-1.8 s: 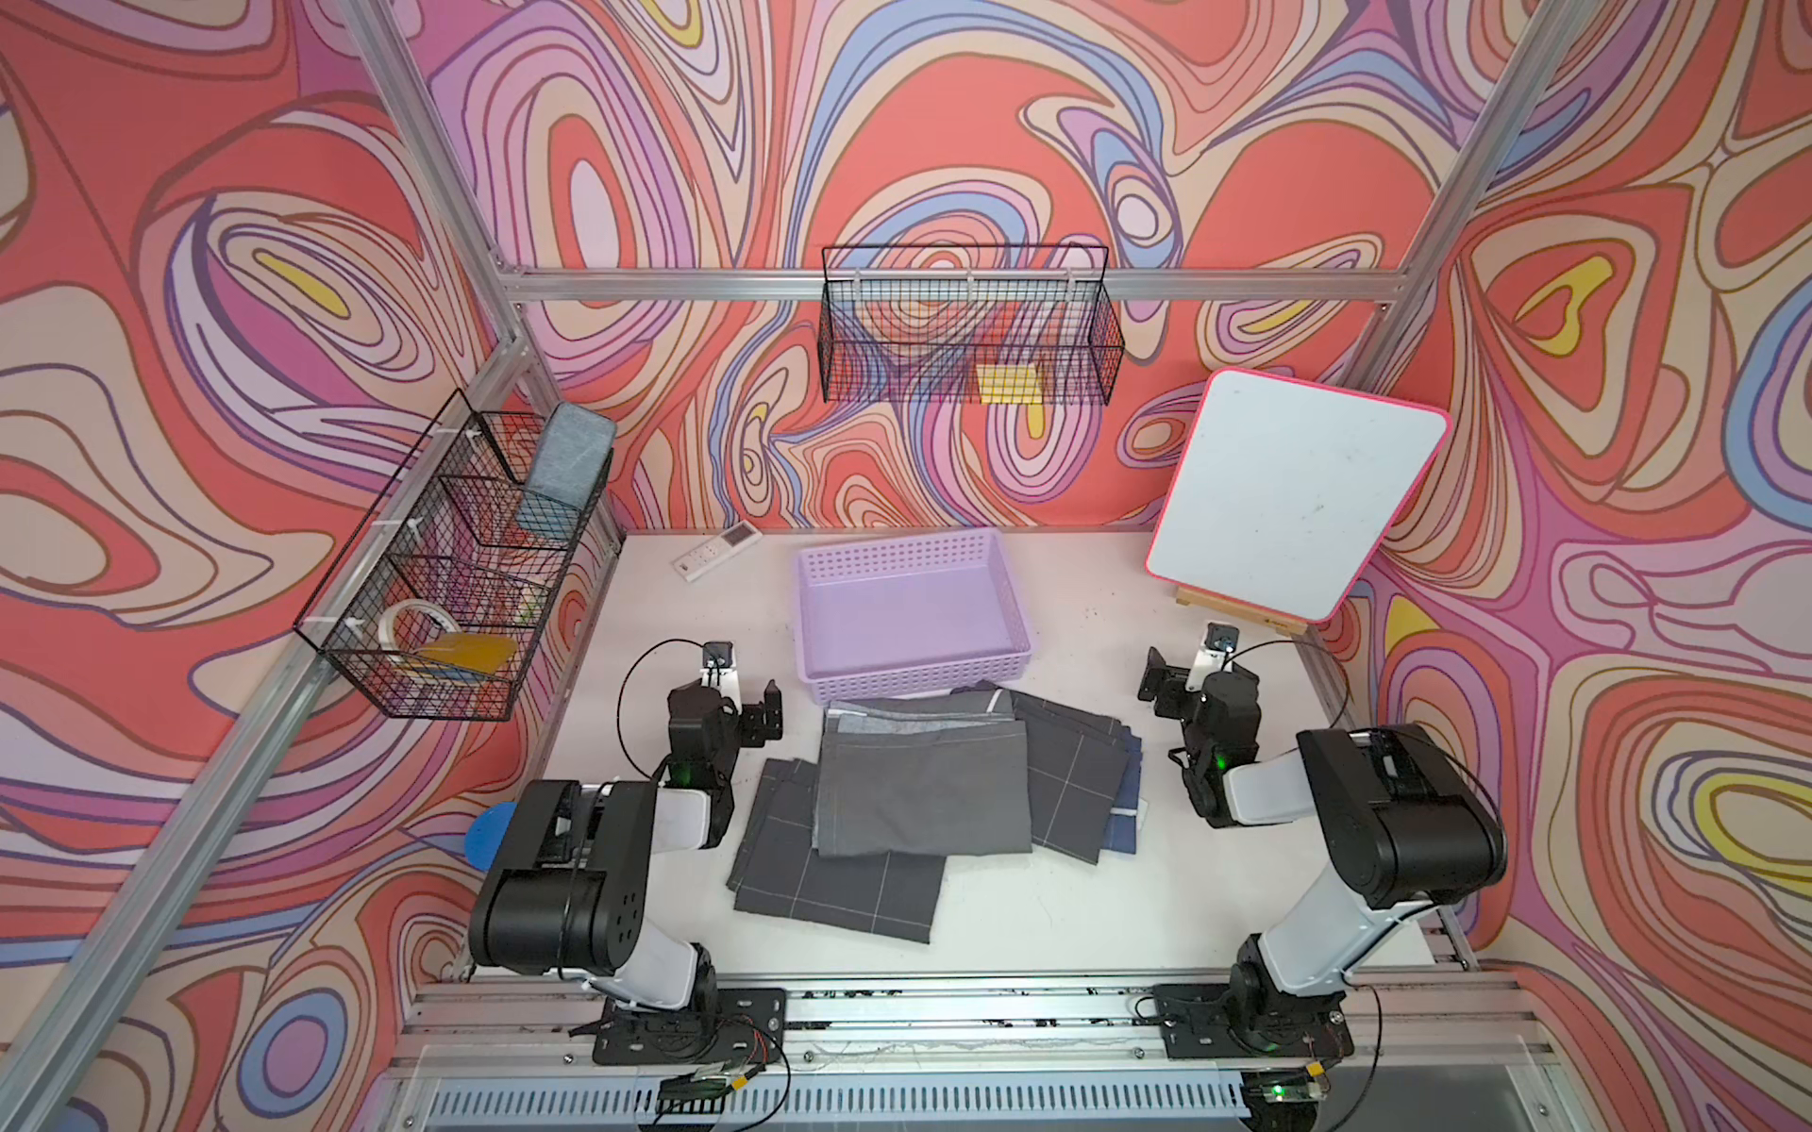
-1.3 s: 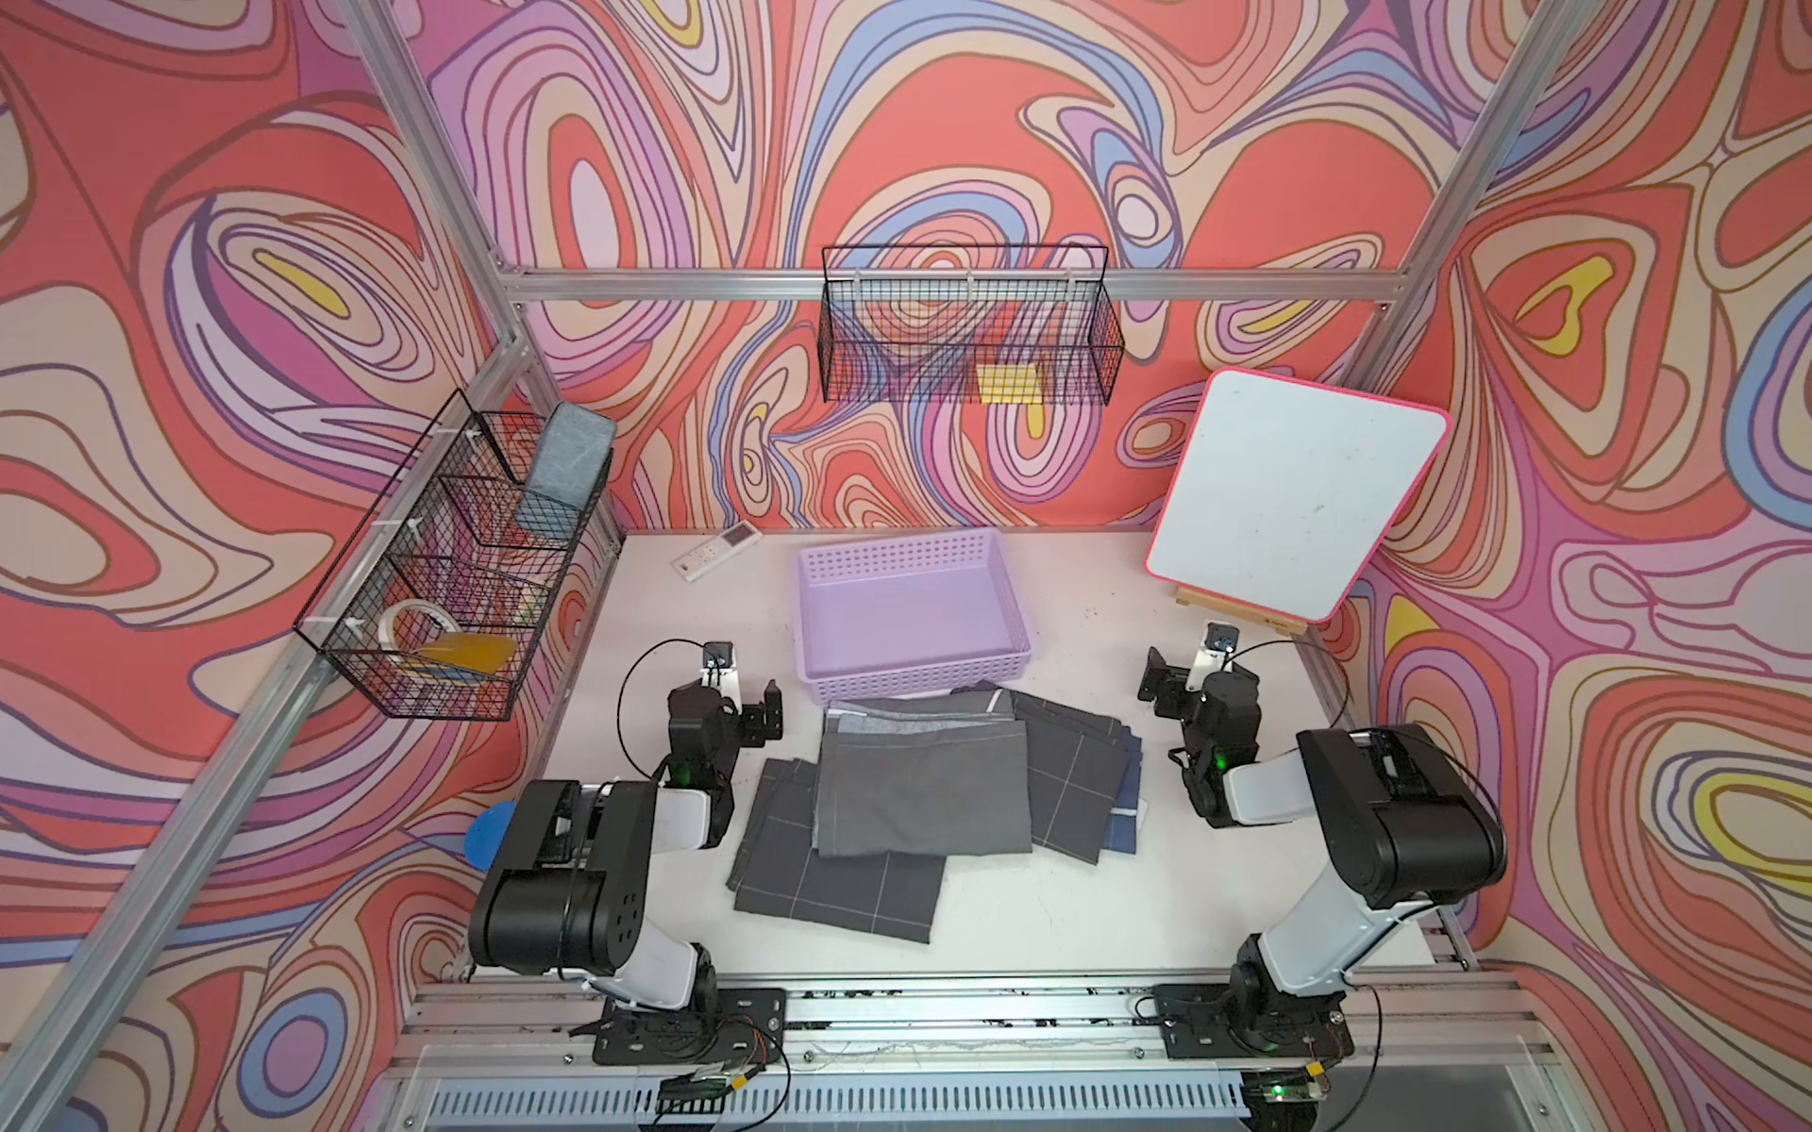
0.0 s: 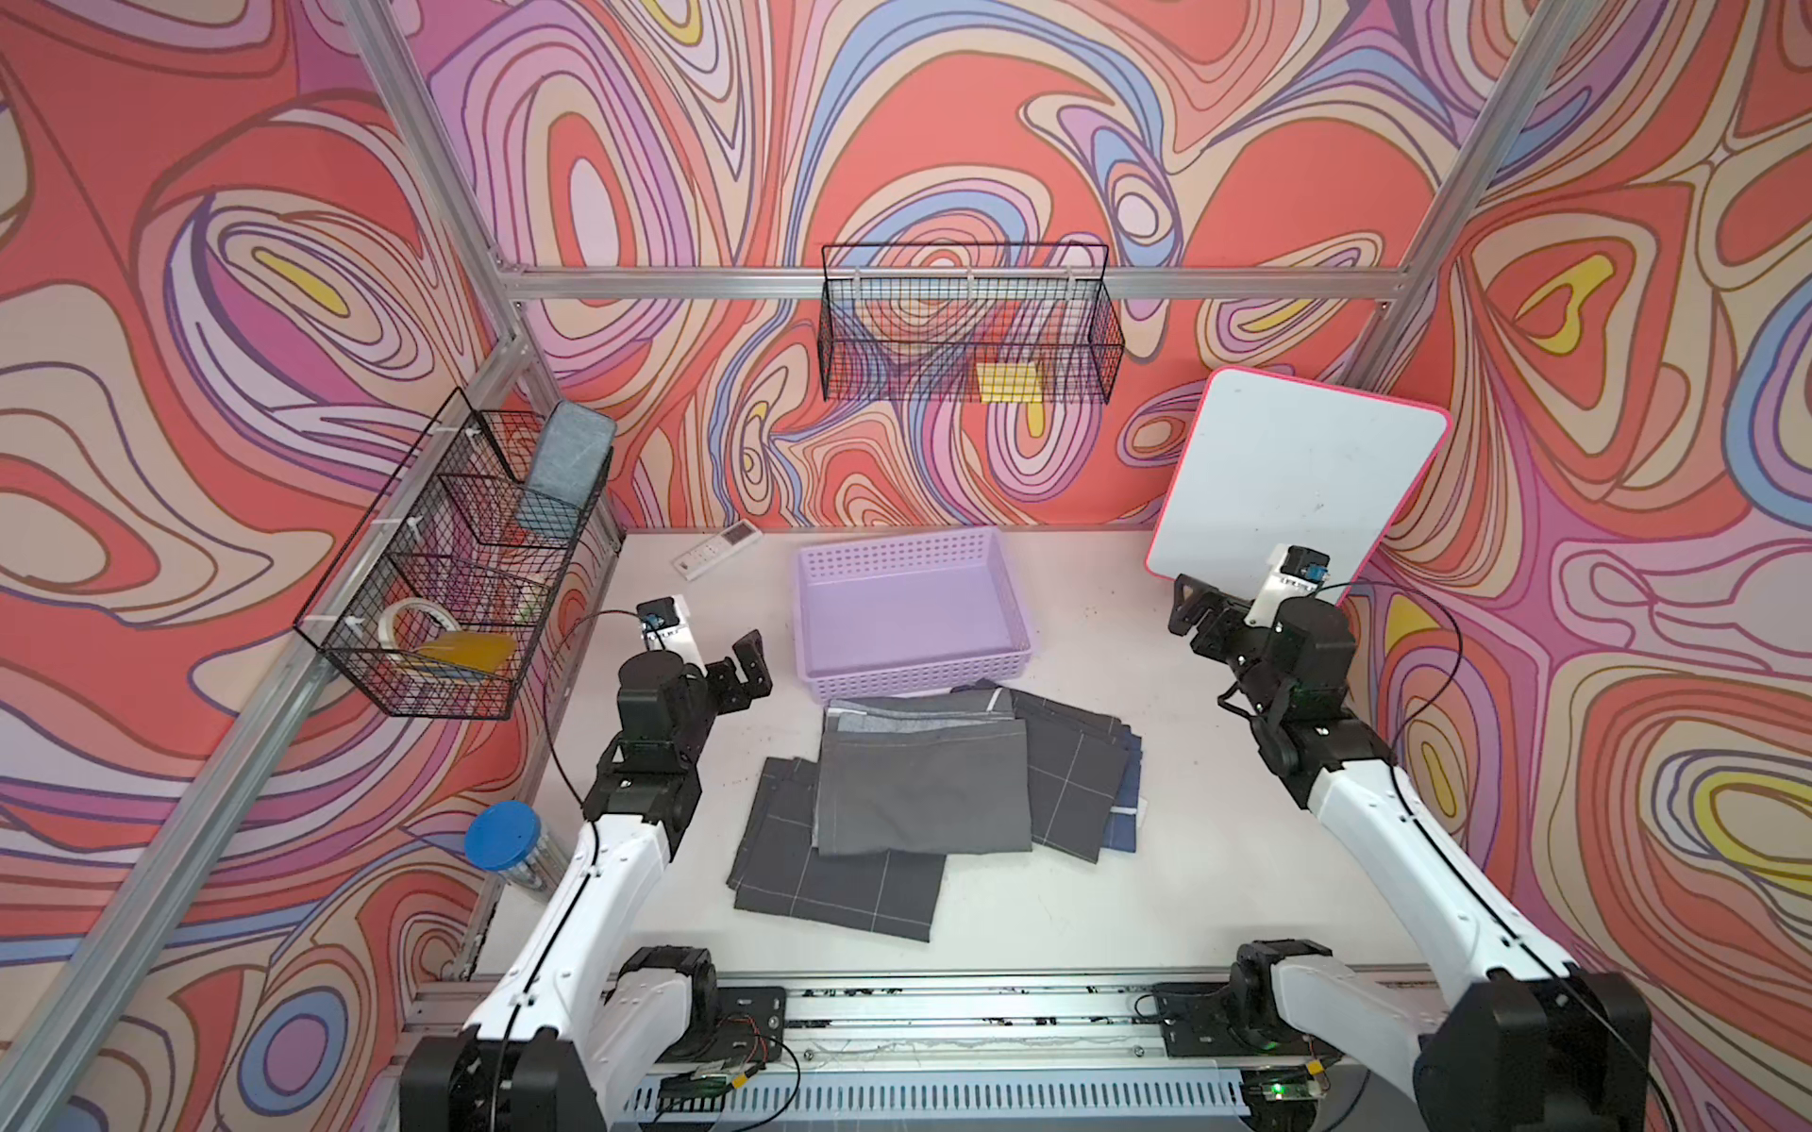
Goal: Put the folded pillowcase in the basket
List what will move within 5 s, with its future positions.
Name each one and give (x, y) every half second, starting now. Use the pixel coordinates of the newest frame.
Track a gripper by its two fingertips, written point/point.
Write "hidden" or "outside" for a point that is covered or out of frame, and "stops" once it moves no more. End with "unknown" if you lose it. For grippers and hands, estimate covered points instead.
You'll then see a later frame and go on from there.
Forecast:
plain grey folded pillowcase: (923, 778) (923, 778) (923, 778) (923, 778) (923, 778) (923, 778) (923, 777) (923, 772) (923, 767) (918, 700) (913, 634)
robot's left gripper: (687, 652)/(757, 636) (736, 714)/(790, 688) (790, 769)/(844, 747) (798, 788)/(850, 767) (805, 791)/(851, 773) (814, 797)/(856, 780) (829, 792)/(863, 779) (846, 786)/(851, 784) (846, 767)/(849, 767) (843, 721)/(846, 721) (855, 634)/(858, 633)
robot's right gripper: (1182, 582)/(1247, 605) (1102, 653)/(1150, 670) (1015, 729)/(1058, 742) (996, 743)/(1031, 755) (982, 747)/(1006, 756) (977, 747)/(999, 756) (979, 747)/(996, 754) (985, 750)/(990, 751) (991, 733)/(993, 733) (1001, 670)/(1003, 671) (997, 585)/(999, 585)

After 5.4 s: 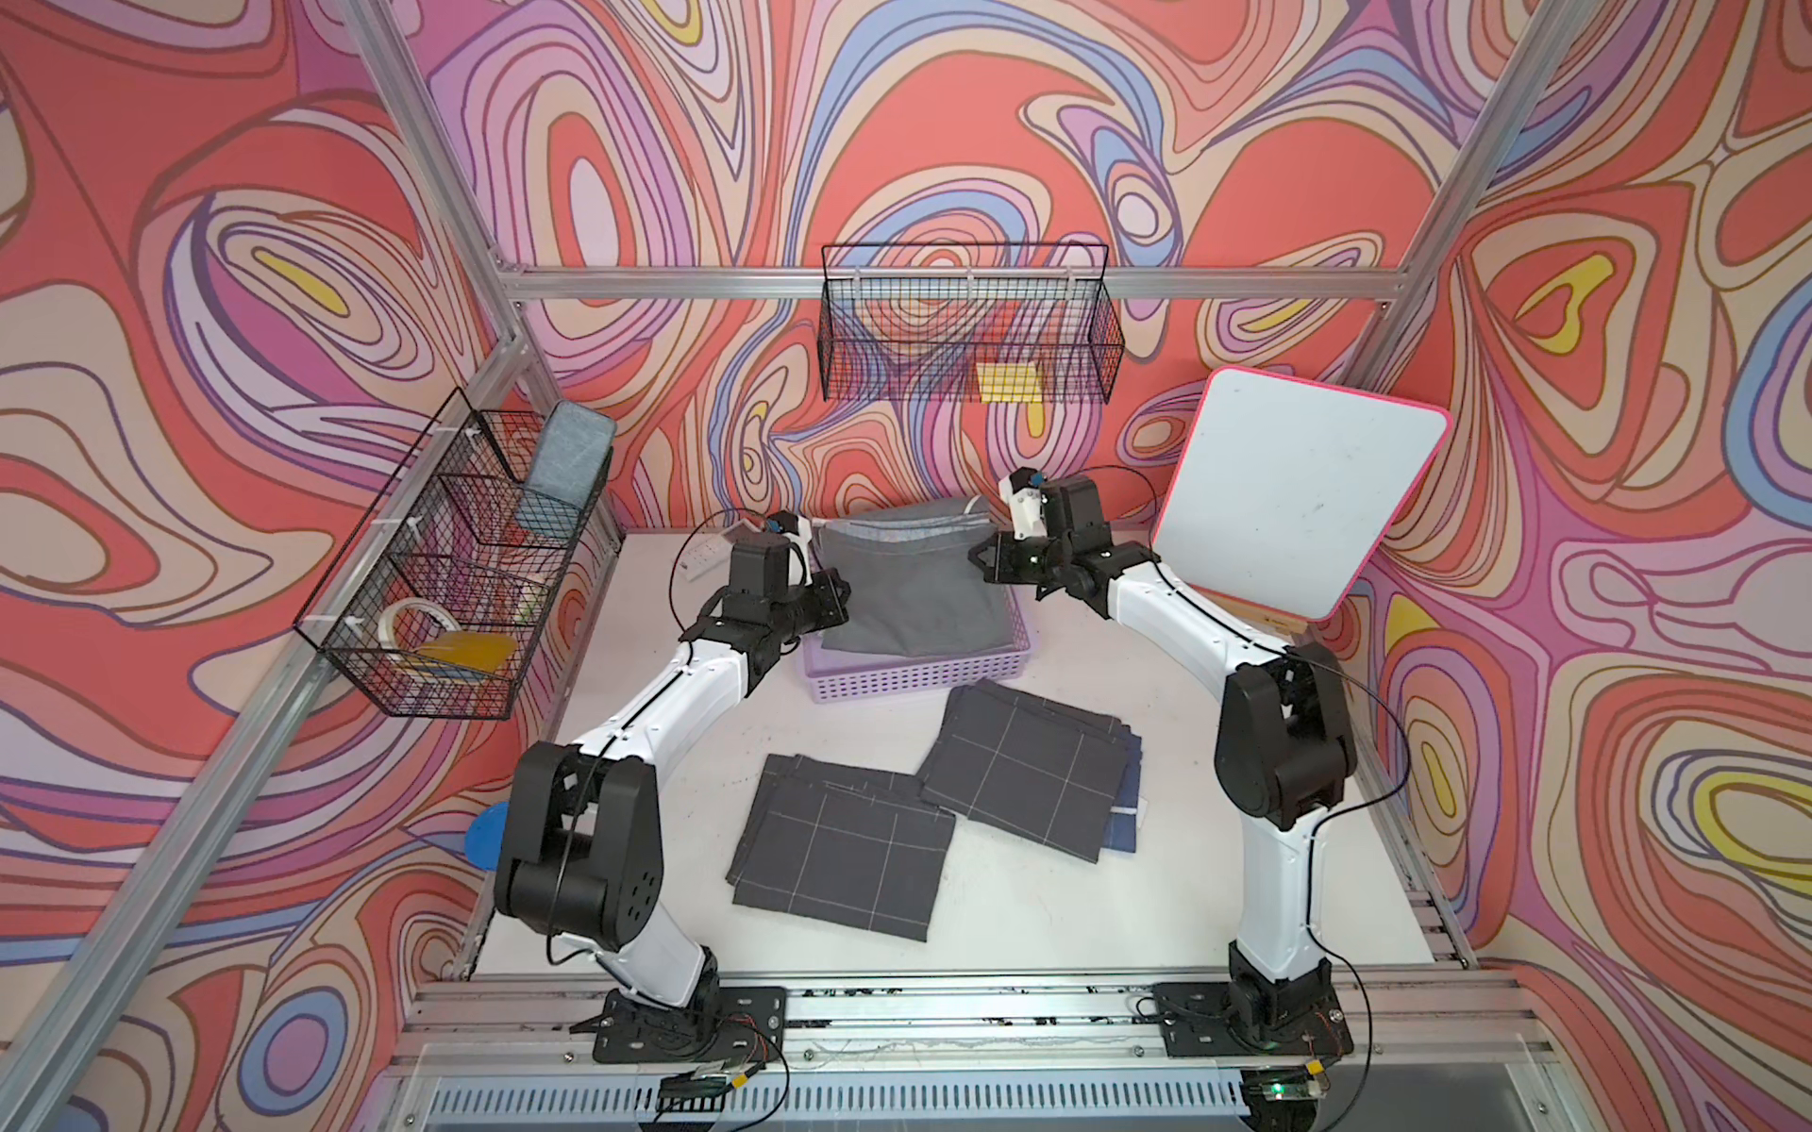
robot's left gripper: (845, 590)/(849, 589) (848, 602)/(851, 601) (840, 615)/(868, 605) (818, 583)/(869, 563) (841, 654)/(895, 644) (913, 744)/(971, 754) (935, 768)/(996, 782) (939, 765)/(1000, 779) stops
robot's right gripper: (974, 556)/(976, 556) (962, 570)/(964, 570) (960, 573)/(975, 576) (969, 554)/(1001, 560) (1042, 624)/(1081, 635) (1086, 745)/(1127, 763) (1089, 770)/(1126, 789) (1084, 774)/(1117, 793) (1105, 772)/(1120, 780) (1090, 769)/(1121, 787) (1081, 778)/(1098, 789)

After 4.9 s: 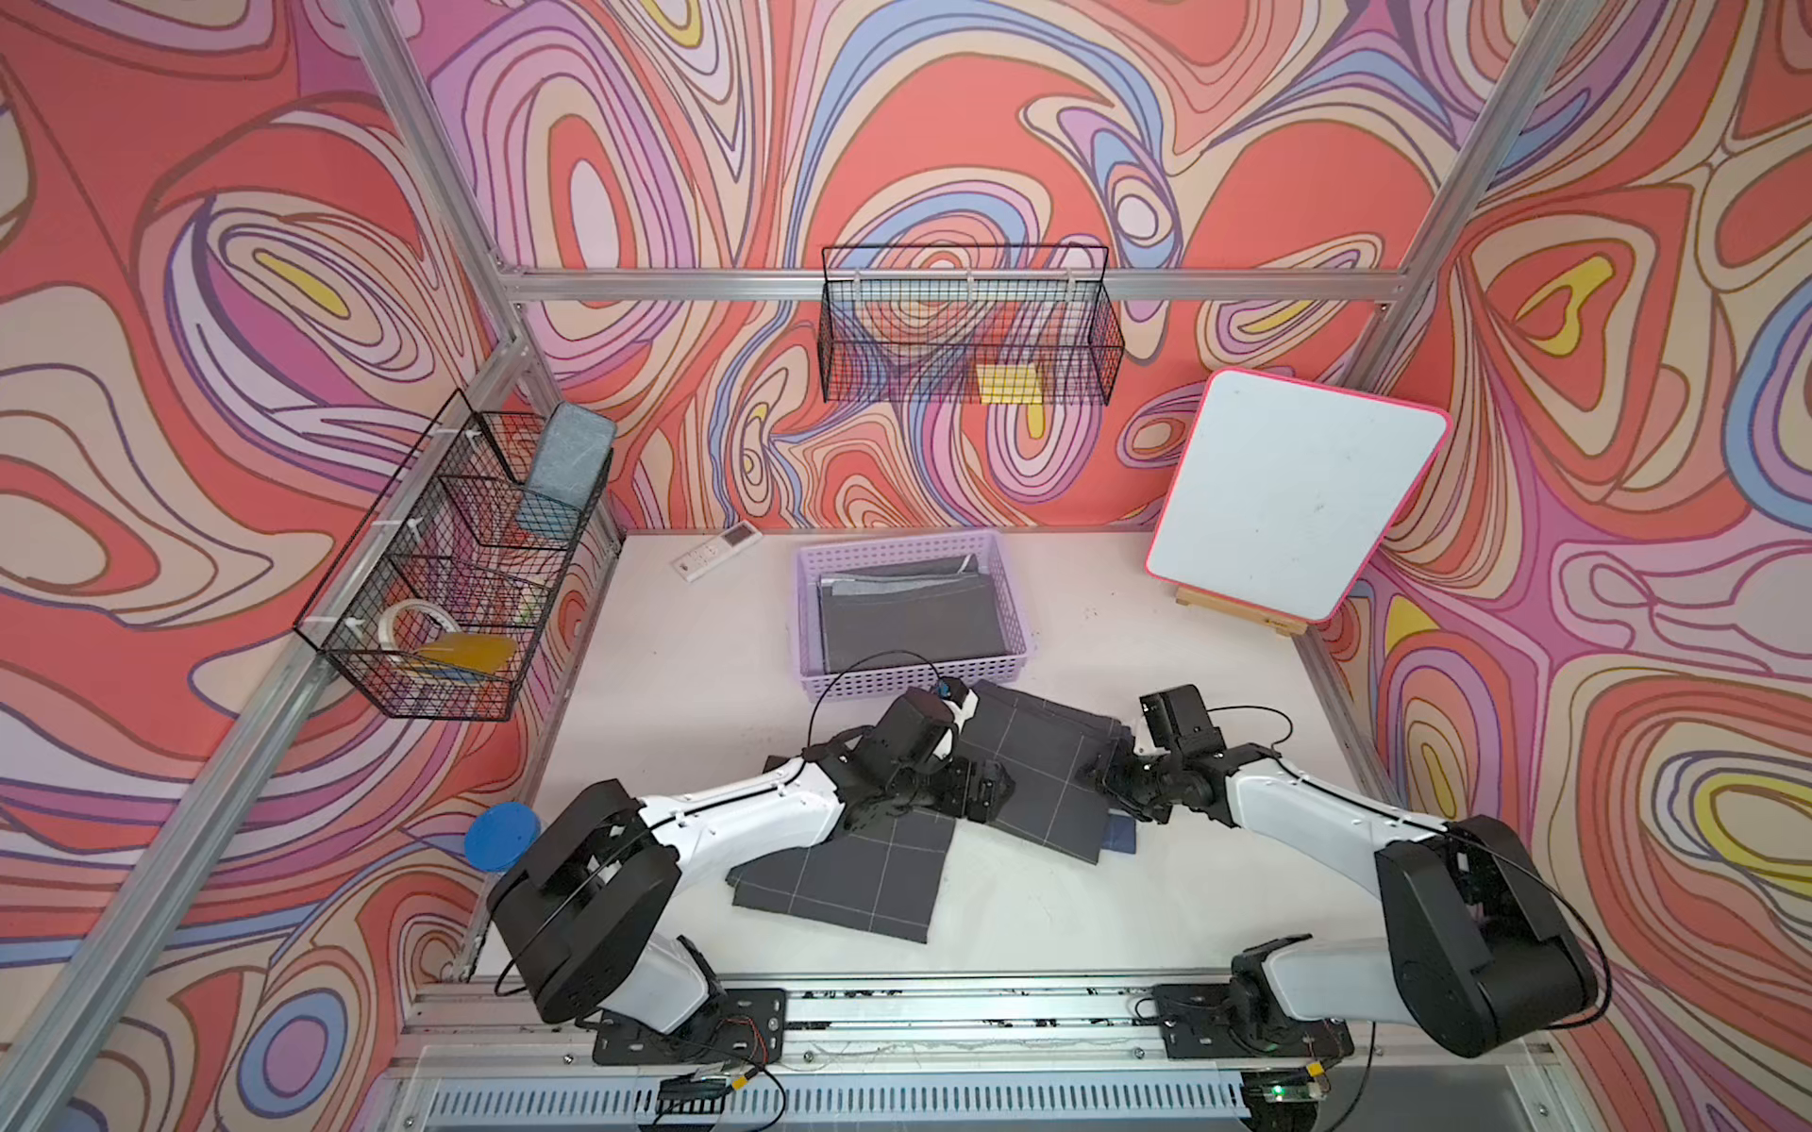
dark grey checked pillowcase: (1028, 770) (1025, 767) (1025, 767) (1025, 767) (1025, 767) (1025, 764) (1038, 748) (1021, 692) (960, 614) (923, 594) (915, 600)
robot's left gripper: (952, 773)/(1013, 789) (929, 754)/(994, 764) (915, 752)/(966, 754) (927, 753)/(972, 753) (946, 756)/(961, 756) (953, 754)/(956, 754) (963, 736)/(966, 736) (940, 694)/(944, 694) (891, 626)/(895, 626) (862, 603)/(866, 602) (851, 606)/(854, 606)
robot's right gripper: (1080, 777)/(1103, 792) (1085, 772)/(1087, 774) (1088, 773)/(1090, 774) (1088, 773)/(1090, 774) (1088, 773)/(1090, 774) (1090, 766)/(1092, 767) (1106, 749)/(1108, 750) (1090, 682)/(1093, 683) (1033, 601)/(1035, 602) (984, 569)/(986, 569) (967, 574)/(969, 574)

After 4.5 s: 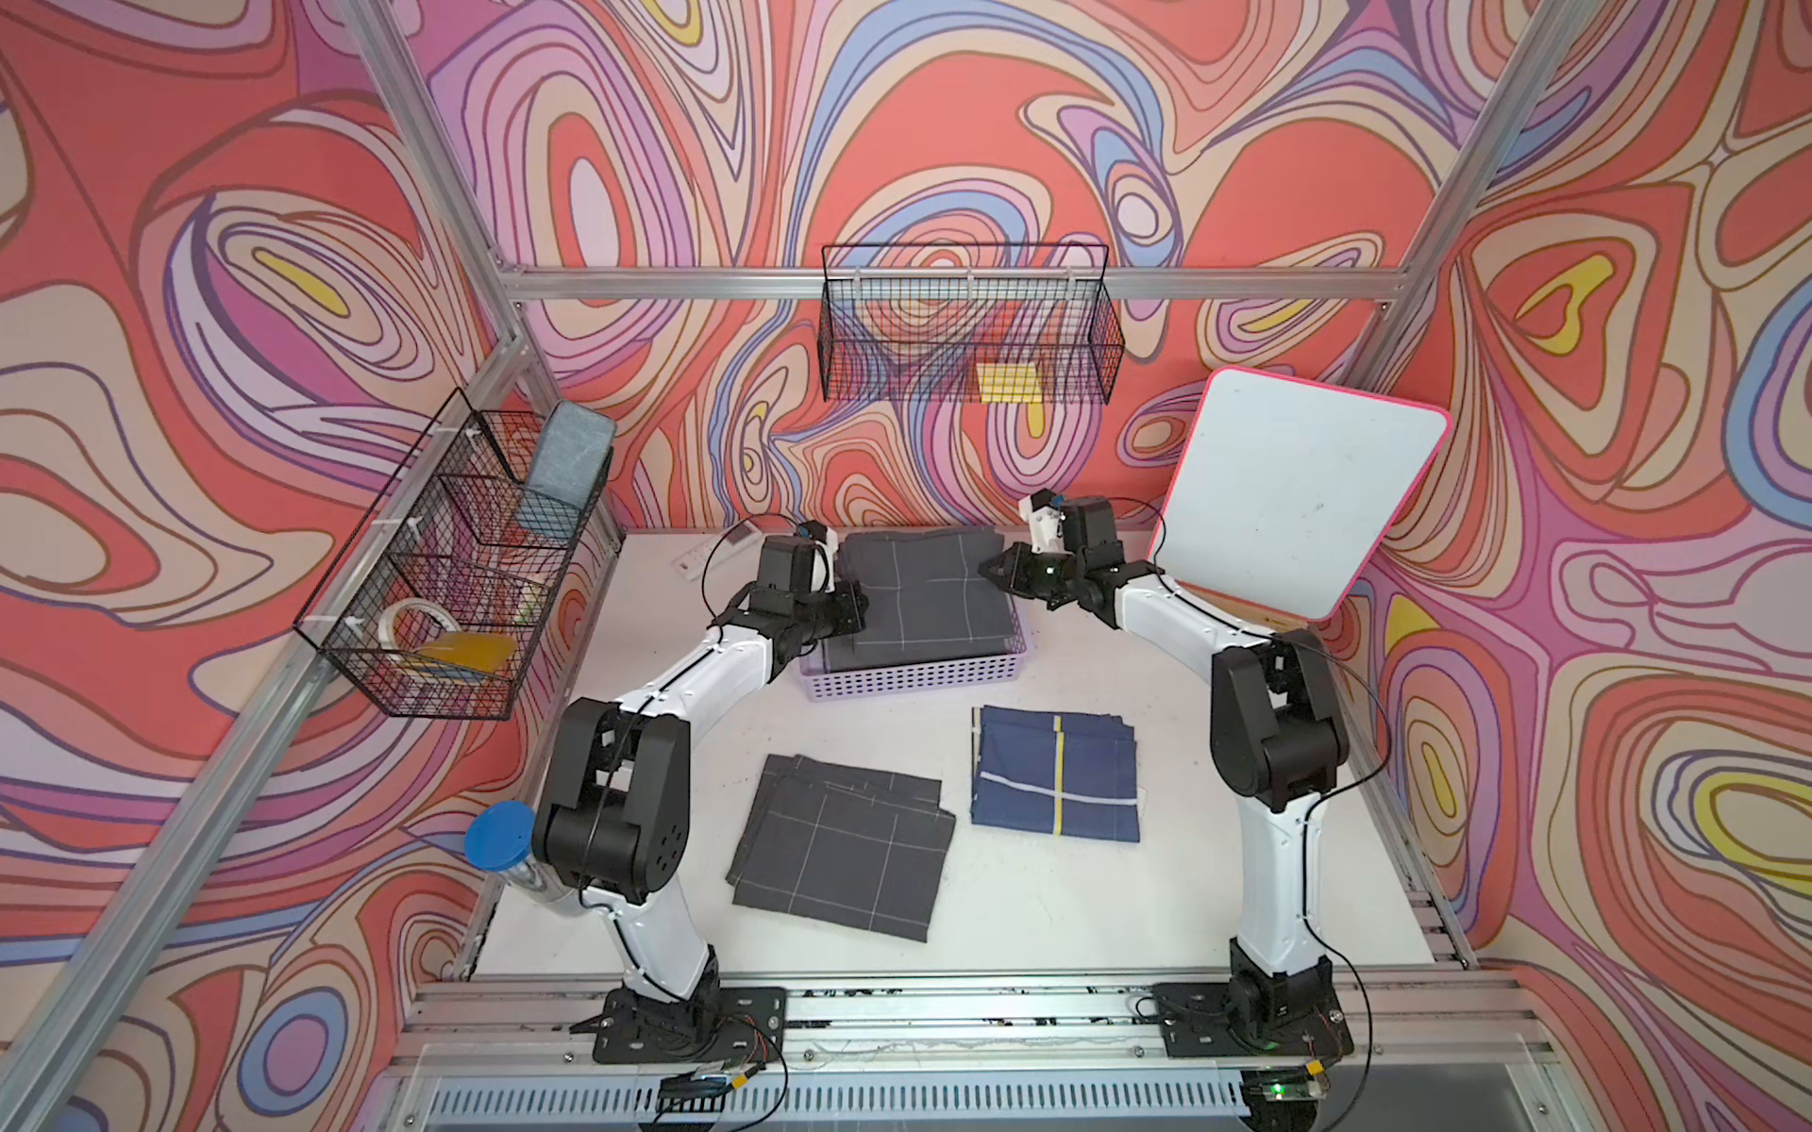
robot's left gripper: (862, 603)/(866, 602) (851, 606)/(854, 606) (829, 607)/(870, 596) (811, 607)/(865, 593) (860, 703)/(918, 702) (915, 747)/(977, 749) (953, 747)/(1004, 748) (967, 744)/(1012, 744) (985, 748)/(1015, 749) (996, 753)/(1007, 753) (998, 755)/(1000, 755)
robot's right gripper: (984, 569)/(986, 569) (967, 574)/(969, 574) (961, 563)/(979, 571) (987, 561)/(1021, 574) (1051, 630)/(1107, 649) (1111, 720)/(1168, 743) (1113, 753)/(1166, 775) (1107, 757)/(1156, 776) (1103, 757)/(1145, 775) (1102, 760)/(1142, 777) (1105, 759)/(1156, 780)

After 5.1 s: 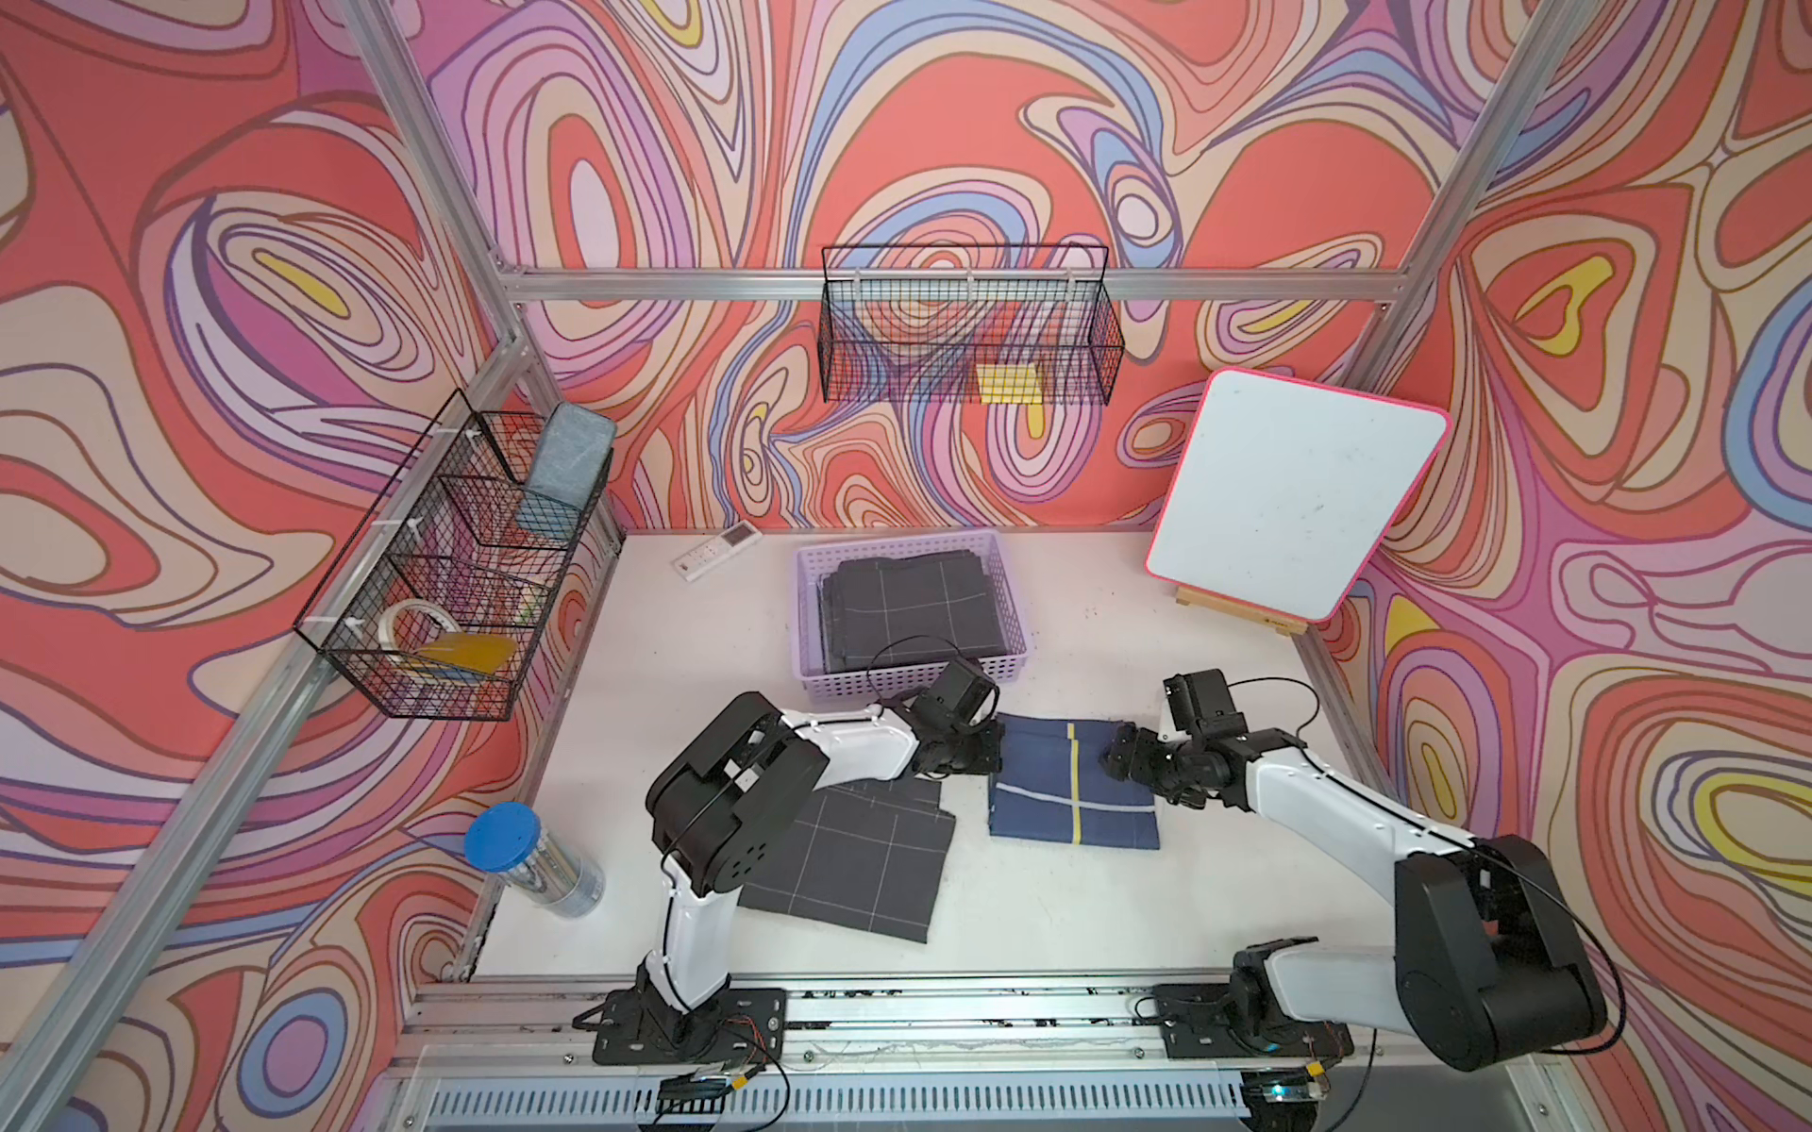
navy striped pillowcase: (1073, 781) (1054, 776) (1050, 773) (1048, 770) (1051, 753) (1034, 715) (998, 661) (952, 610) (927, 600) stops
robot's left gripper: (996, 755)/(998, 755) (972, 748)/(980, 748) (970, 749)/(987, 749) (978, 749)/(980, 749) (976, 741)/(977, 741) (975, 710)/(976, 710) (929, 652)/(931, 652) (885, 590)/(886, 590) (862, 586)/(863, 586) stops
robot's right gripper: (1105, 760)/(1157, 780) (1094, 737)/(1140, 751) (1086, 744)/(1125, 756) (1096, 751)/(1097, 751) (1100, 732)/(1101, 733) (1105, 703)/(1106, 704) (1054, 631)/(1056, 631) (998, 574)/(999, 574) (966, 568)/(967, 569) stops

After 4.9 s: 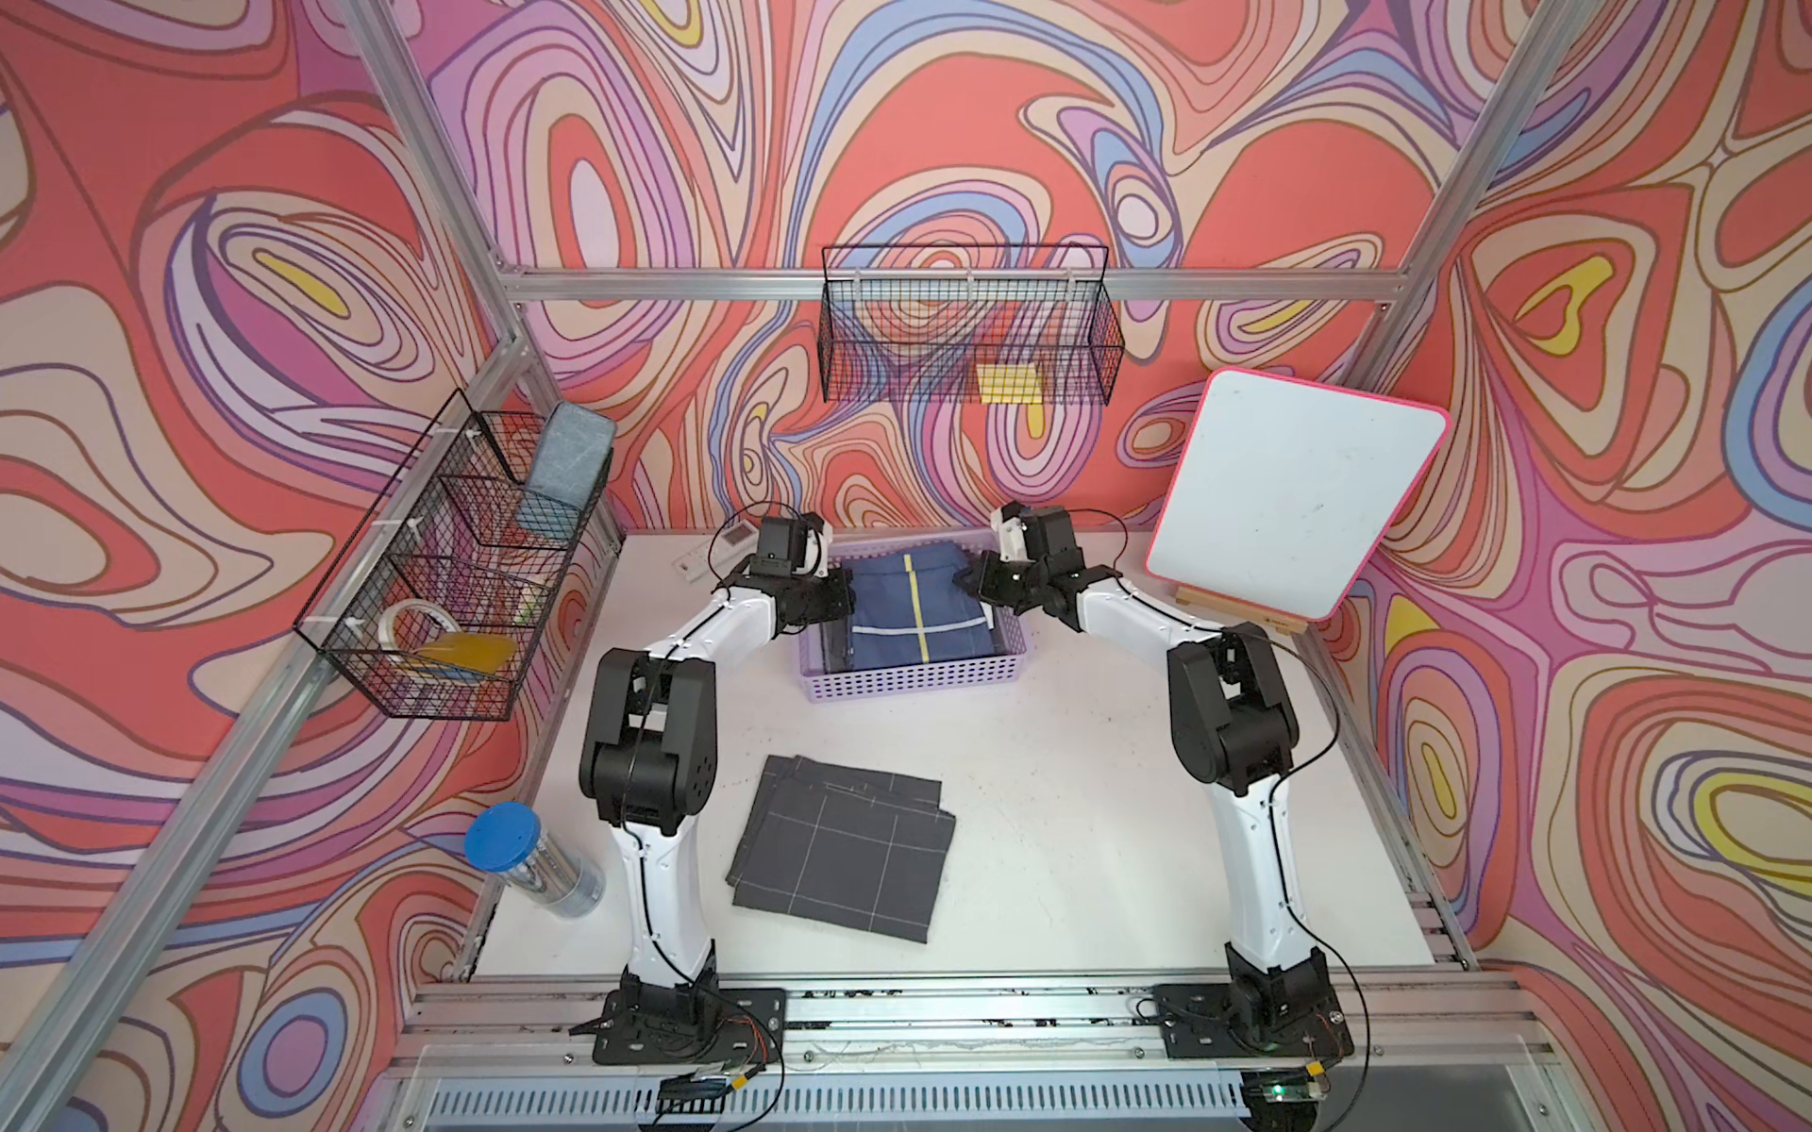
dark grey checked pillowcase: (844, 846) (844, 846) (844, 846) (844, 846) (844, 846) (844, 846) (844, 846) (881, 849) (912, 849) stops
robot's left gripper: (854, 597)/(855, 596) (853, 596)/(854, 596) (824, 612)/(867, 600) (789, 637)/(847, 619) (754, 742)/(816, 717) (746, 799)/(811, 769) (741, 835)/(809, 806) (777, 851)/(845, 826) (816, 860)/(881, 840) (798, 838)/(867, 822) (821, 824)/(872, 814)
robot's right gripper: (956, 578)/(958, 579) (957, 581)/(958, 582) (949, 573)/(971, 581) (969, 589)/(998, 596) (970, 694)/(1009, 696) (959, 763)/(998, 765) (954, 781)/(994, 783) (963, 804)/(1002, 809) (986, 815)/(1026, 822) (981, 816)/(1018, 823) (969, 806)/(996, 812)

